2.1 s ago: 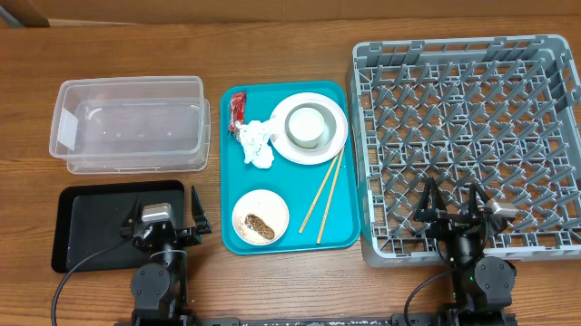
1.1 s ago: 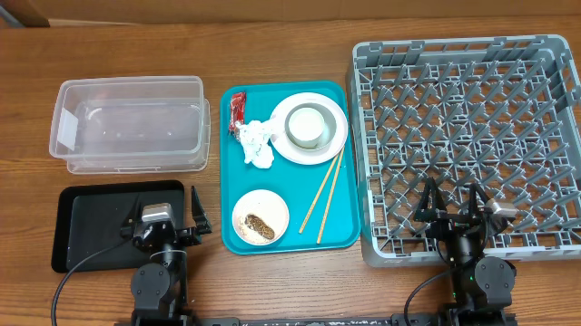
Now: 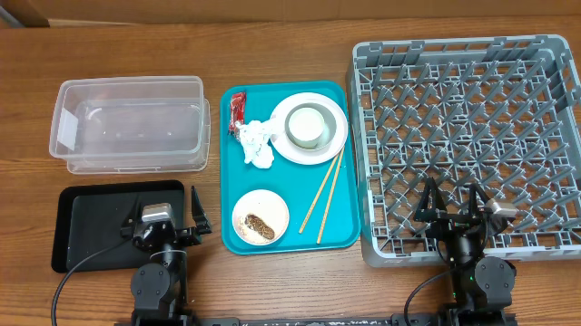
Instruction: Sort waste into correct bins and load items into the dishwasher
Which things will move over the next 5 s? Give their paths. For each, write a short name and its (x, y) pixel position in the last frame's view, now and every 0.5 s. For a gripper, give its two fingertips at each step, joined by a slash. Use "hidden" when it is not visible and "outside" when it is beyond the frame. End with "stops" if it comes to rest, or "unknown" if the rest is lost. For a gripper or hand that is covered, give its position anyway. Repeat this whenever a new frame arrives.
robot's left gripper: (142, 195)/(192, 188) (142, 195)/(192, 188) (195, 188)/(229, 194) (218, 189)/(241, 206) (197, 179)/(235, 186) (227, 175)/(272, 178) (275, 181)/(321, 185) (263, 199)/(311, 197) (278, 205)/(302, 205) (278, 210)/(300, 209) (280, 211)/(304, 207)

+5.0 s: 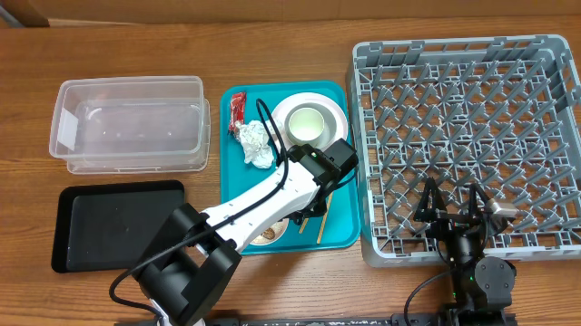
small white bowl: (261, 217) (261, 217) (267, 217) (262, 219) (253, 200) (207, 165) (166, 169) (152, 184) (149, 192) (149, 196) (142, 196)
robot's left gripper: (279, 211)/(303, 207) (283, 215)/(306, 209) (291, 212)/(295, 211) (284, 218)/(284, 218) (283, 191)/(283, 191) (233, 144)/(233, 144) (187, 145)/(187, 144) (168, 163)/(168, 163) (157, 167)/(157, 167) (151, 173)/(151, 173) (135, 177)/(135, 177)

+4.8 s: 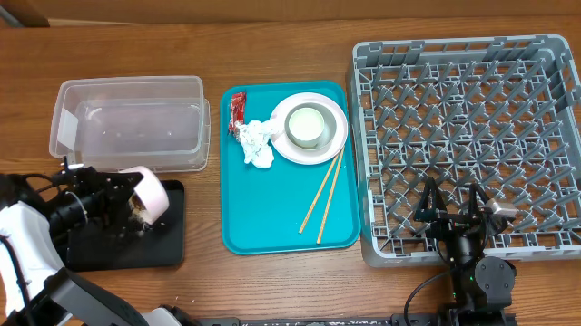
small white bowl: (144, 196) (138, 197) (141, 199) (139, 197) (144, 197) (145, 198) (137, 200) (129, 201) (132, 199) (136, 198) (141, 202)
robot's left gripper: (140, 175)/(140, 175) (135, 177)/(135, 177) (132, 176)/(132, 176) (134, 177)/(134, 177) (141, 183)/(141, 183) (139, 177)/(139, 177) (121, 186)/(121, 186) (123, 189)/(123, 189) (123, 187)/(123, 187) stops

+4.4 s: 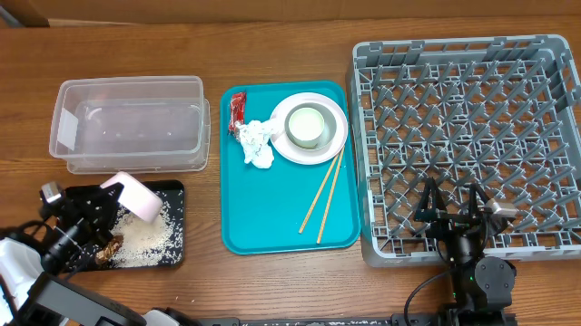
small white bowl: (134, 197) (140, 201) (146, 205) (159, 206) (199, 197) (240, 187) (254, 187) (253, 195) (256, 201) stops
robot's left gripper: (122, 185)/(122, 185) (125, 186)/(125, 186) (131, 190)/(131, 190) (140, 195)/(140, 195) (191, 171)/(191, 171) (256, 177)/(256, 177) (280, 183)/(280, 183) (281, 190)/(281, 190) (275, 198)/(286, 196) (275, 194)/(283, 193) (239, 136)/(269, 127)

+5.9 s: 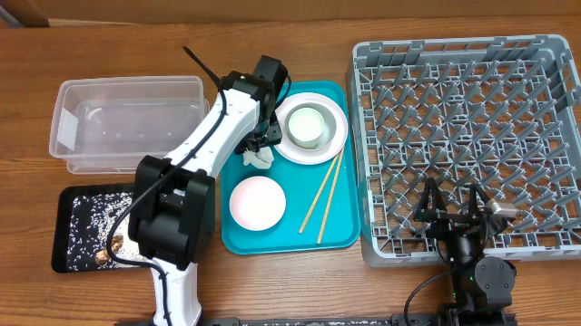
crumpled white napkin: (256, 142) (258, 146) (256, 129) (229, 120) (171, 130) (136, 132) (143, 124) stops
red wrapper: hidden hidden (237, 116) (237, 116) (237, 116) (237, 116) (237, 116) (237, 116) (237, 116) (237, 117) (237, 101)
robot's left gripper: (245, 147)/(266, 141) (253, 148)/(253, 148) (249, 114)/(250, 114) (201, 94)/(201, 94) (114, 92)/(114, 92) (118, 109)/(151, 74) (215, 94)/(244, 86) (226, 114)/(250, 112) (221, 117)/(244, 116) (231, 126)/(241, 126) (234, 115)/(234, 115)

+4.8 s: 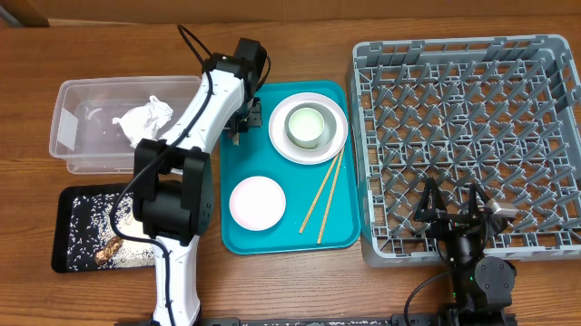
red wrapper: (237, 119) (236, 75) hidden (140, 118) (158, 142) (163, 148) stops
robot's left gripper: (235, 128)/(235, 128) (230, 79)/(230, 79) (148, 84)/(148, 84) (134, 111)/(139, 107) (125, 128)/(158, 97) (116, 117)/(152, 81) (120, 120)/(156, 85) (120, 123)/(156, 88) (50, 187)/(71, 135) (19, 228)/(31, 172) (19, 228)/(31, 172)

